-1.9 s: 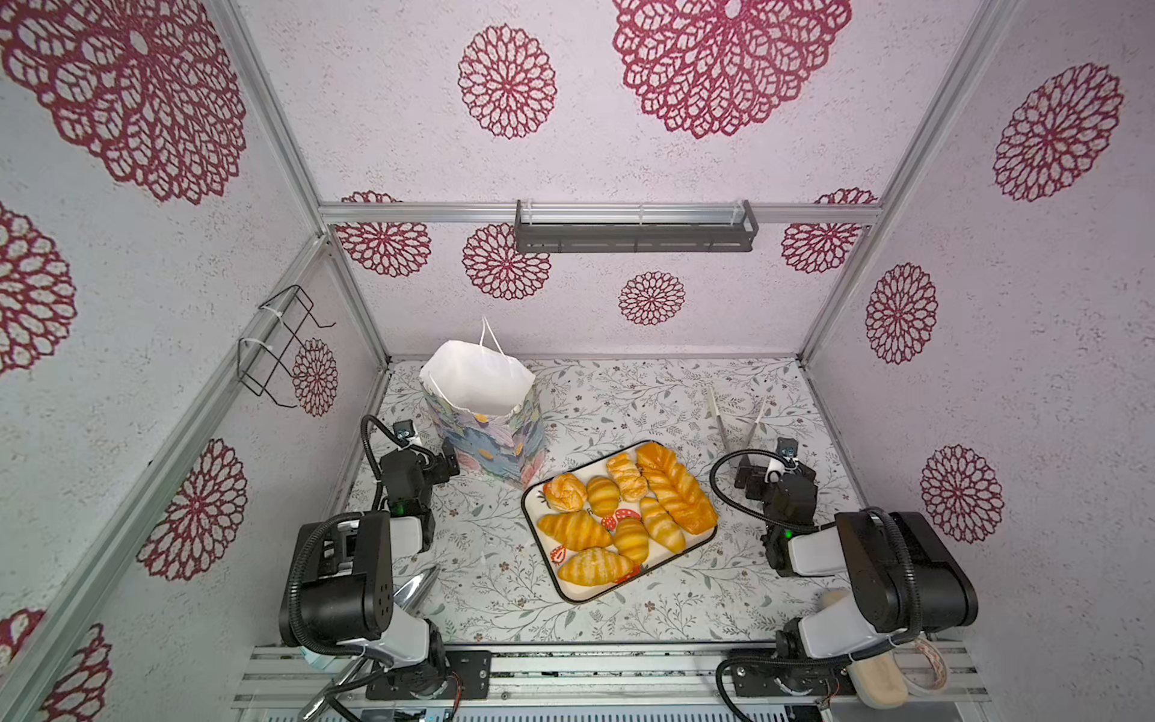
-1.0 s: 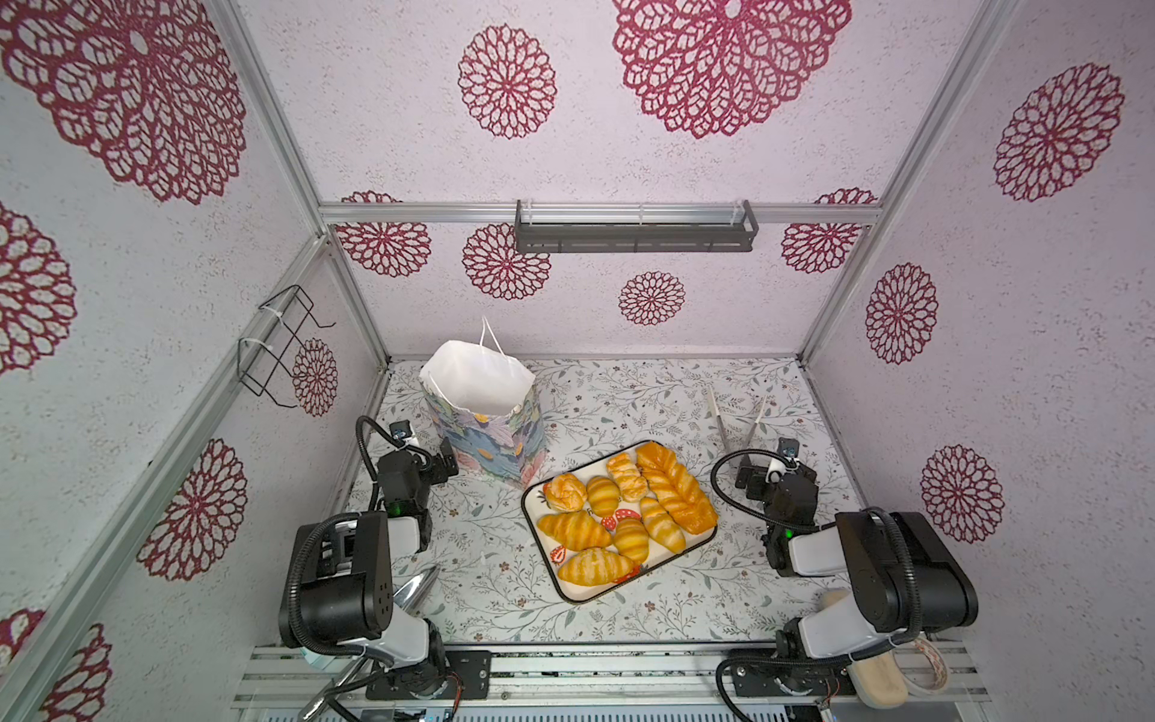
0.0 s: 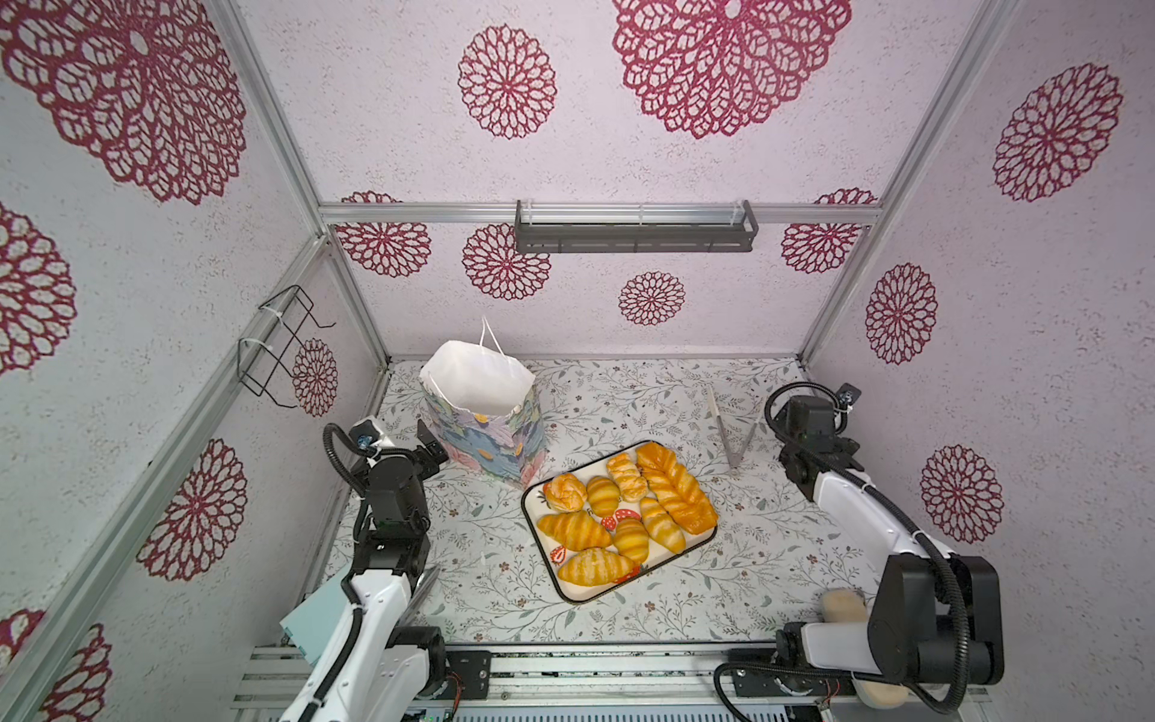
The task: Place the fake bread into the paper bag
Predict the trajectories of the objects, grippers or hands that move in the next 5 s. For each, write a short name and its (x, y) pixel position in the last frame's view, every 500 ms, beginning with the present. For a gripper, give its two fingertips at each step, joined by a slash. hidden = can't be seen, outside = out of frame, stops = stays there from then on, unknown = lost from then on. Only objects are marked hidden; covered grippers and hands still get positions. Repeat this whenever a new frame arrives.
robot's left gripper: (373, 448)/(421, 423) (402, 468)/(448, 445) (424, 462)/(471, 445) (416, 442)/(468, 429) (387, 437)/(438, 417) (396, 436)/(446, 417) (400, 434)/(448, 414) (401, 433)/(448, 414) (404, 430)/(445, 413) (407, 427)/(442, 413) (426, 407)/(455, 394)
robot's right gripper: (796, 412)/(840, 441) (767, 431)/(812, 454) (738, 436)/(780, 453) (721, 427)/(761, 440) (711, 436)/(751, 445) (714, 438)/(751, 447) (721, 442)/(752, 450) (725, 443)/(749, 449) stops

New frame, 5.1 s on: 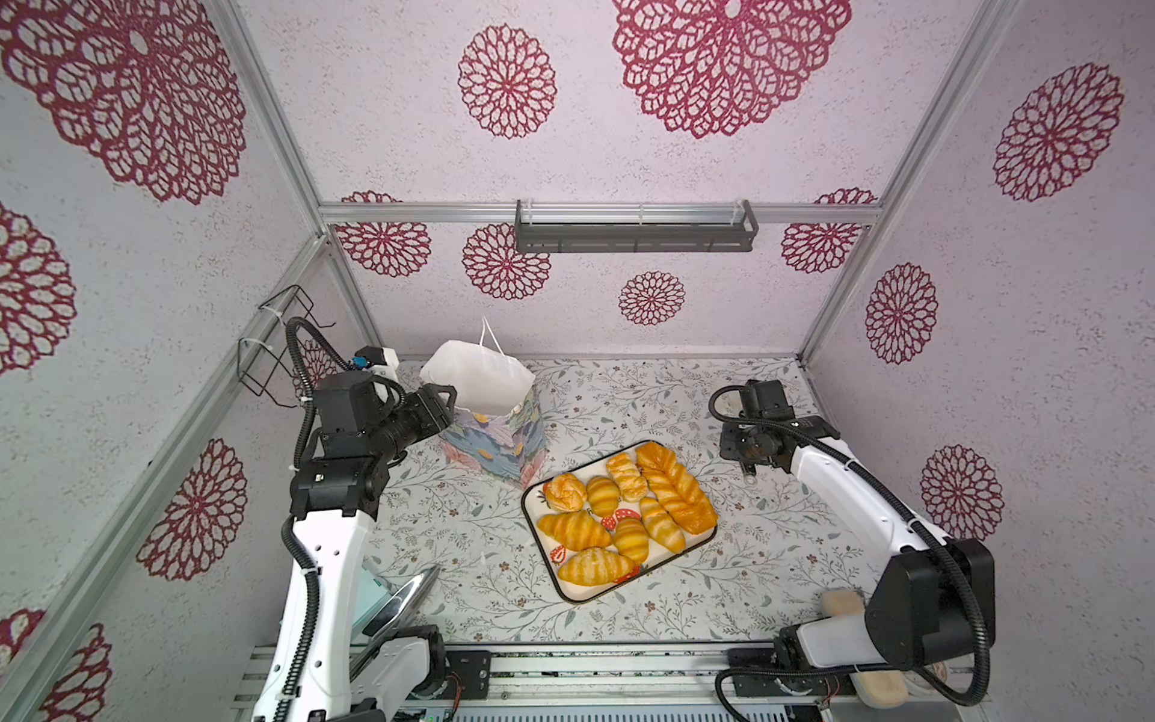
tongs with white slotted tips: (744, 428) (744, 448) (734, 460) (718, 471) (715, 488) (716, 497) (712, 498) (707, 498) (706, 498) (706, 496) (709, 487)
robot's left gripper: (429, 402)/(454, 390) (439, 396)/(448, 392) (427, 395)/(429, 394) stops
robot's right gripper: (725, 444)/(743, 447) (726, 463)/(743, 465) (721, 477)/(736, 478) (706, 489)/(721, 489) (707, 514)/(723, 513) (707, 522)/(729, 522) (704, 525)/(725, 525) (702, 528)/(722, 528) (702, 527)/(723, 527) (707, 526)/(720, 526) (713, 512)/(725, 512)

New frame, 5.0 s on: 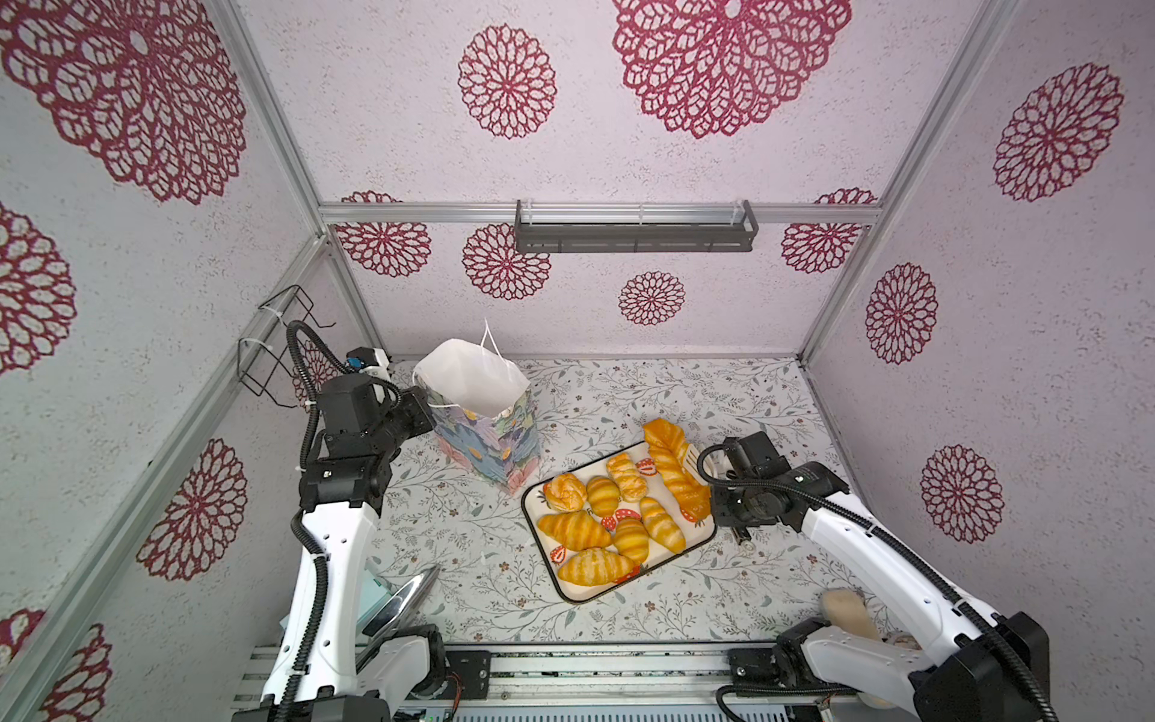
long twisted bread loaf: (677, 469) (662, 425) (619, 390) (571, 361) (520, 344) (473, 336) (449, 344) (452, 357) (464, 373) stops
tongs with white slotted tips: (709, 487) (700, 452) (663, 419) (619, 390) (575, 372) (533, 362) (510, 367) (512, 376) (520, 390) stops
robot's right gripper: (713, 512)/(725, 512) (700, 478)/(710, 478) (663, 446)/(672, 446) (621, 420)/(630, 418) (578, 402)/(587, 398) (536, 392)/(545, 388) (512, 392)/(521, 388) (515, 400)/(524, 396) (528, 420)/(537, 415) (535, 411)/(544, 406) (534, 412)/(546, 406)

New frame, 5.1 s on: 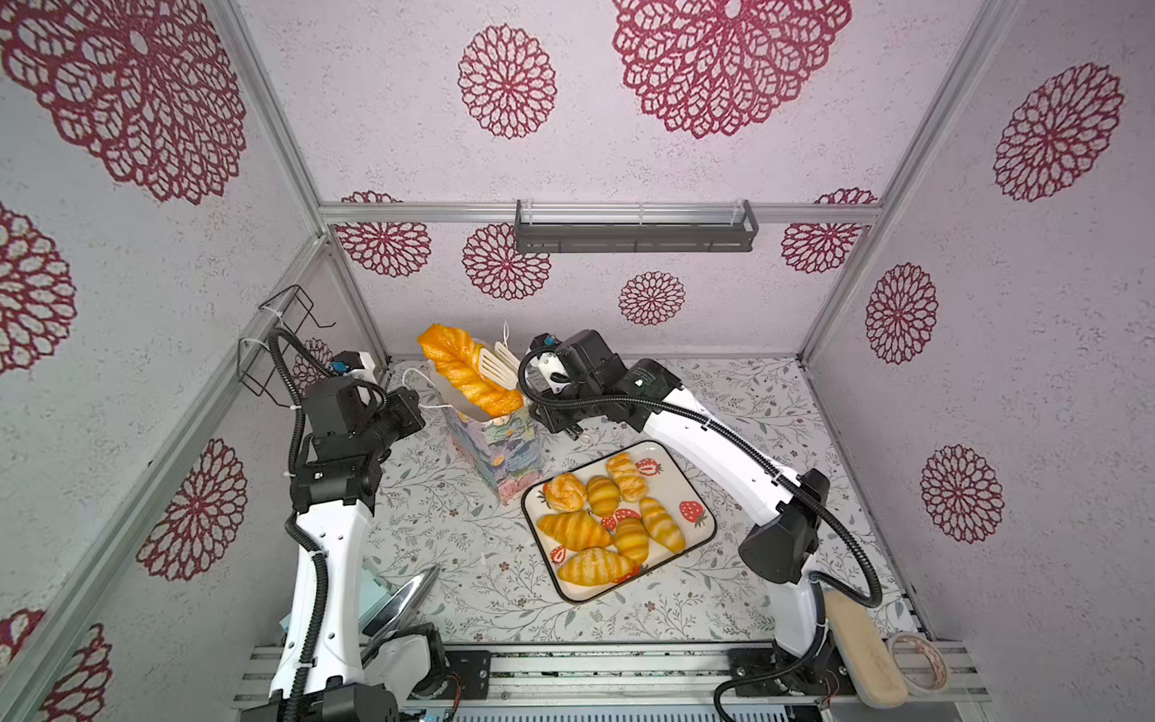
long twisted bread loaf: (469, 370) (466, 370) hidden hidden hidden hidden hidden (502, 430) (502, 430) hidden hidden
tongs with white slotted tips: (527, 386) (526, 381) (532, 379) (562, 377) (610, 393) (652, 431) (661, 454) (658, 472) (654, 483) stops
robot's right gripper: (532, 412)/(545, 406) (527, 406)/(544, 398) (530, 406)/(545, 399) (561, 401)/(577, 393) (610, 422)/(627, 416) (653, 455)/(671, 451) (661, 479)/(680, 475) (657, 495)/(678, 492) (654, 505)/(676, 503) (646, 507)/(668, 504) (644, 508)/(665, 506)

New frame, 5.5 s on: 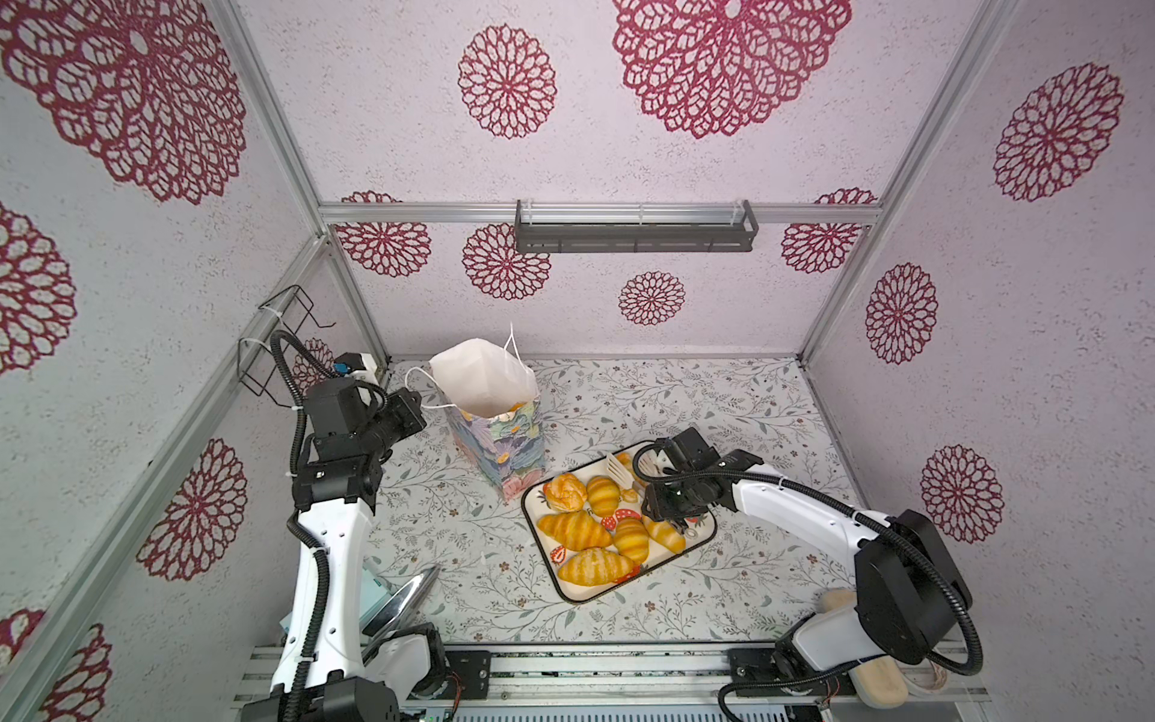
small striped bread roll: (628, 477) (628, 477) (628, 475) (630, 470) (623, 459) (608, 439) (589, 410) (565, 383) (531, 371) (505, 369) (492, 378)
tongs with white slotted tips: (650, 491) (650, 491) (651, 490) (654, 486) (651, 478) (638, 461) (621, 435) (599, 411) (568, 398) (543, 395) (531, 398)
robot's right gripper: (644, 511)/(664, 508) (645, 515)/(665, 513) (648, 514)/(663, 513) (654, 509)/(669, 508) (650, 501)/(663, 500) (636, 484)/(649, 483) (617, 460)/(630, 458) (599, 436)/(611, 433) (566, 420)/(577, 417) (540, 420)/(552, 416) (528, 427)/(542, 423)

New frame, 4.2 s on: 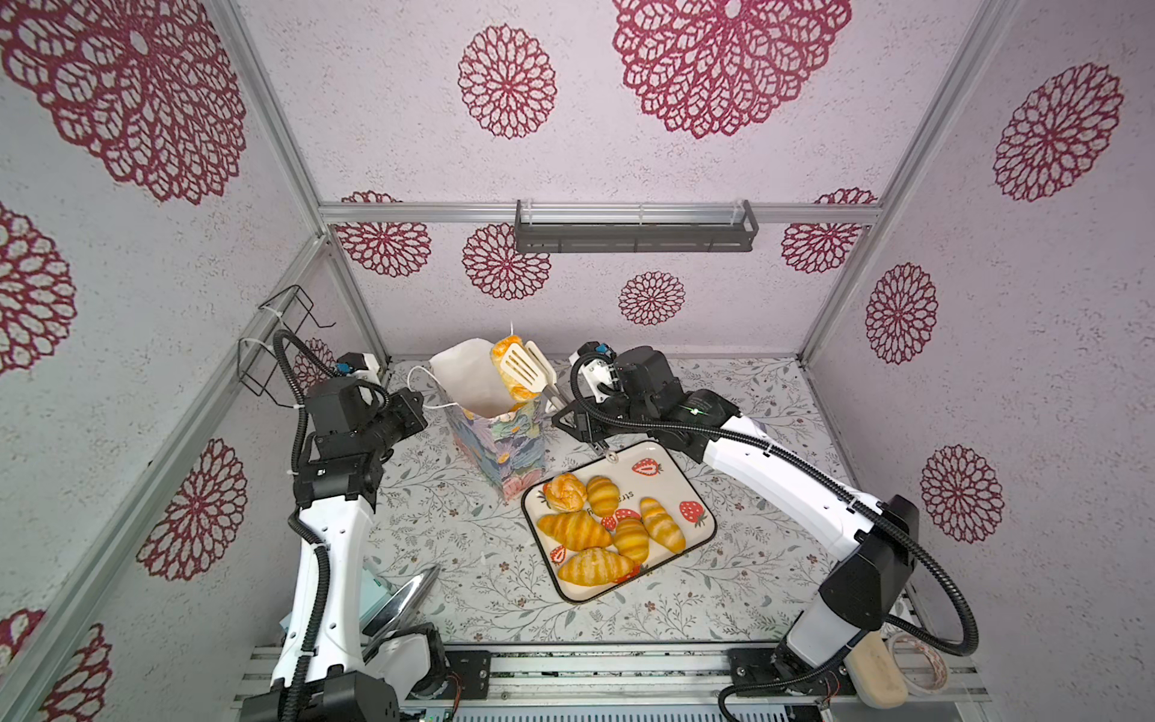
small striped bread roll: (514, 368) (496, 370) (489, 384) hidden hidden hidden hidden hidden hidden hidden hidden
tongs with white slotted tips: (552, 395) (534, 395) (528, 400) (525, 403) (537, 397) (568, 396) (616, 429) (660, 465) (685, 505) (693, 528) (695, 541)
robot's left gripper: (418, 397)/(420, 396) (418, 397)/(420, 396) (418, 397)/(420, 396) (418, 397)/(420, 396) (417, 397)/(418, 396) (417, 397)/(419, 396) (428, 390)/(430, 389) stops
robot's right gripper: (553, 421)/(564, 417) (533, 422)/(545, 418) (526, 430)/(541, 425) (524, 430)/(541, 425) (529, 427)/(546, 422) (560, 424)/(578, 417) (614, 459)/(633, 454) (657, 491)/(678, 488) (685, 531)/(707, 529) (695, 556)/(718, 556) (695, 572)/(719, 573)

